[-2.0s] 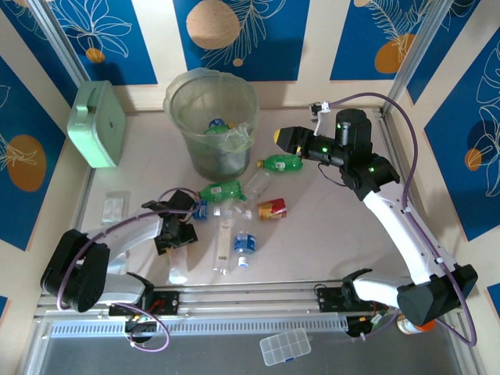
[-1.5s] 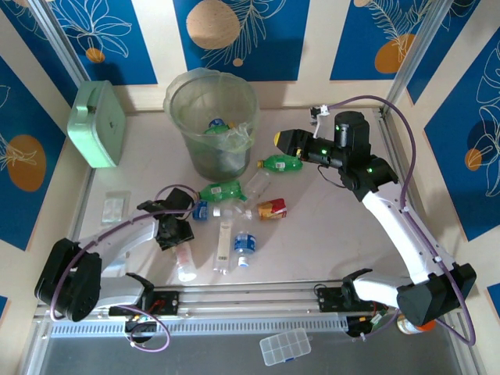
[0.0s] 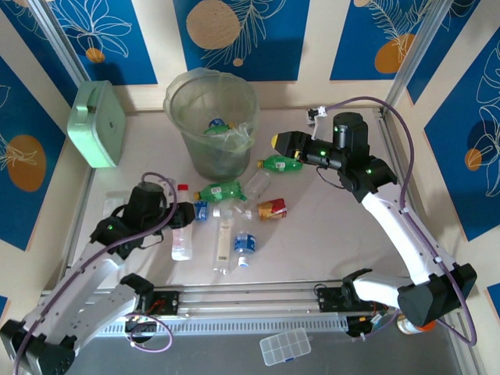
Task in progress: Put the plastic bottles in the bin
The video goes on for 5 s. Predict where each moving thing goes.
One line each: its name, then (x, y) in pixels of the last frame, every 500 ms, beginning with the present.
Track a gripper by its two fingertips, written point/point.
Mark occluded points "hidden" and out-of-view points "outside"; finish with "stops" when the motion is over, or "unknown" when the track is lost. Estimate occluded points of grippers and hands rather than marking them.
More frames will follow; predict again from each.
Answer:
clear bottle with red cap: (182, 224) (194, 216) (202, 210) (202, 210) (203, 211) (218, 175) (232, 139) (247, 103) (228, 113) (209, 123) (204, 145)
left gripper: (173, 209)/(193, 213) (187, 197)/(208, 207) (196, 188)/(216, 202) (197, 188)/(217, 202) (197, 188)/(217, 203) (181, 186)/(204, 200) (166, 185)/(190, 196) (150, 183)/(177, 193) (154, 183)/(180, 194) (159, 183)/(184, 195) (158, 182)/(186, 194)
right gripper: (272, 144)/(277, 137) (236, 160)/(246, 150) (213, 170)/(224, 161) (205, 176)/(214, 170) (205, 173)/(212, 169) (228, 145)/(235, 145) (252, 116)/(258, 121) (276, 87)/(281, 98) (243, 96)/(250, 106) (211, 105)/(218, 114) (217, 95)/(230, 112)

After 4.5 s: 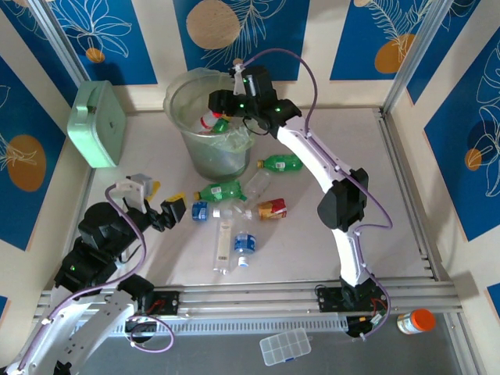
clear bottle with red cap: (209, 123) (204, 145) stops
water bottle with blue label: (196, 211) (196, 211) (196, 211) (196, 211) (196, 211) (196, 211) (196, 211) (194, 214) (190, 218) (188, 220) (188, 212)
left gripper: (159, 183)/(184, 195) (158, 182)/(186, 194) (166, 184)/(193, 192) (174, 190)/(201, 197) (171, 204)/(197, 199) (169, 219)/(193, 201) (172, 222)/(194, 201) (173, 222)/(195, 202) (173, 223)/(195, 205) (175, 222)/(195, 207) (179, 213)/(196, 201)
right gripper: (211, 105)/(218, 114) (217, 95)/(230, 112) (239, 91)/(246, 104) (267, 130)/(273, 136) (271, 138)/(277, 140) (276, 146)/(282, 144) (282, 146)/(287, 145) stops

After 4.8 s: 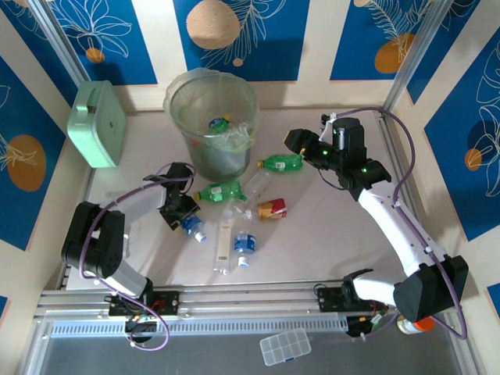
water bottle with blue label: (187, 220) (190, 200) (206, 200) (223, 199) (226, 200) (227, 201) (229, 195) (234, 173) (262, 108) (254, 85) (218, 109)
left gripper: (177, 222)/(194, 209) (180, 200)/(198, 188) (199, 192)/(215, 194) (218, 184)/(231, 200) (221, 186)/(235, 201) (222, 186)/(235, 202) (216, 183)/(230, 198) (195, 172)/(211, 187) (179, 180)/(200, 192) stops
right gripper: (284, 143)/(290, 144) (281, 142)/(287, 141) (252, 155)/(261, 149) (223, 169)/(236, 157) (217, 179)/(228, 166) (214, 183)/(225, 171) (218, 176)/(228, 167) (230, 154)/(241, 148) (264, 83)/(282, 102) (257, 60)/(273, 80) (214, 84)/(233, 97)

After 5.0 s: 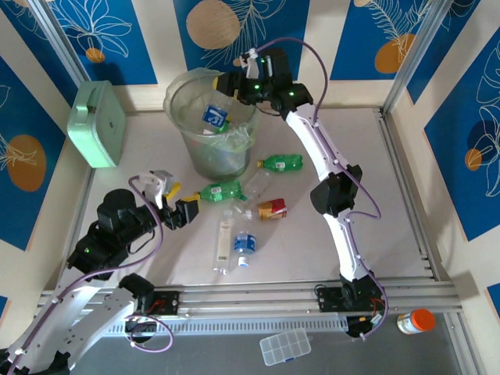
water bottle with blue label: (218, 109) (216, 122) stops
flat clear bottle with cream label: (224, 243) (224, 243) (224, 243) (224, 243) (224, 243) (224, 243) (224, 243) (224, 243) (223, 243) (215, 241) (208, 240)
left gripper: (180, 184)/(200, 195) (178, 185)/(199, 195) (178, 185)/(200, 194) (178, 185)/(199, 194) (177, 185)/(199, 195) (176, 185)/(202, 195) (184, 193)/(211, 201) (201, 210)/(228, 214) (210, 227)/(237, 228) (206, 230)/(229, 232) (201, 230)/(223, 234)
right gripper: (214, 84)/(233, 97) (212, 91)/(233, 104) (217, 78)/(226, 84) (203, 99)/(209, 102) (209, 107)/(214, 110) (217, 100)/(222, 103) (235, 115)/(240, 117) (261, 151)/(266, 149) (272, 154)/(277, 148) (279, 153)/(284, 148) (277, 153)/(281, 148)

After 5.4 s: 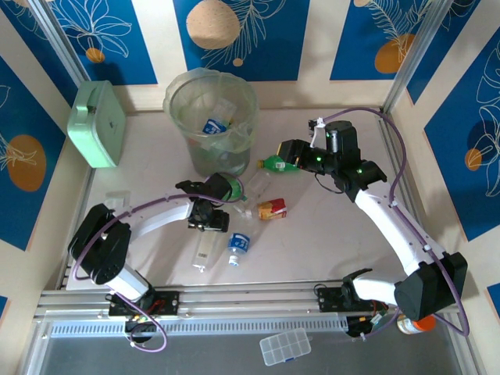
flat clear bottle with cream label: (208, 241) (208, 241) (206, 218) (204, 195) (196, 154) (181, 96) (188, 75) (196, 87) (210, 104) (218, 110) (220, 110)
left gripper: (201, 230)/(223, 234) (200, 234)/(220, 237) (194, 209)/(216, 215) (189, 185)/(212, 194) (176, 148)/(202, 150) (165, 91)/(194, 90) (174, 73)/(202, 71) (183, 85)/(208, 84) (183, 91)/(216, 92) (182, 86)/(215, 87) (199, 131)/(229, 136)
right gripper: (277, 153)/(281, 148) (277, 154)/(281, 148) (272, 154)/(277, 148) (267, 154)/(273, 148) (259, 156)/(267, 149) (258, 160)/(267, 151) (260, 164)/(270, 156) stops

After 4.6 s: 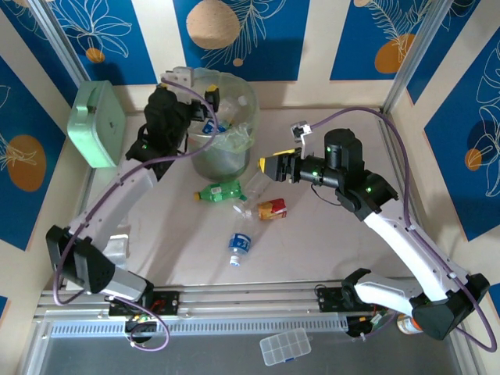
second water bottle with blue label: (241, 238) (241, 238) (241, 238) (241, 238) (239, 238) (236, 235) (223, 198) (204, 141) (192, 97) (192, 93) (197, 108)
left gripper: (182, 84)/(215, 86) (203, 142)/(233, 148) (213, 180)/(242, 186) (223, 218)/(251, 223) (228, 233)/(250, 237) (228, 229)/(246, 233) (214, 195)/(232, 196) (193, 144)/(211, 136) (183, 100)/(201, 91) (184, 95)/(202, 87) (186, 102)/(209, 95)
right gripper: (259, 162)/(270, 155) (260, 162)/(271, 156) (263, 166)/(273, 160) (266, 170)/(275, 163) (267, 172)/(276, 165) (267, 173)/(276, 166) (267, 172)/(276, 166) (266, 172)/(275, 166) (271, 169)/(278, 163) (274, 166)/(281, 161) (273, 164)/(280, 159)

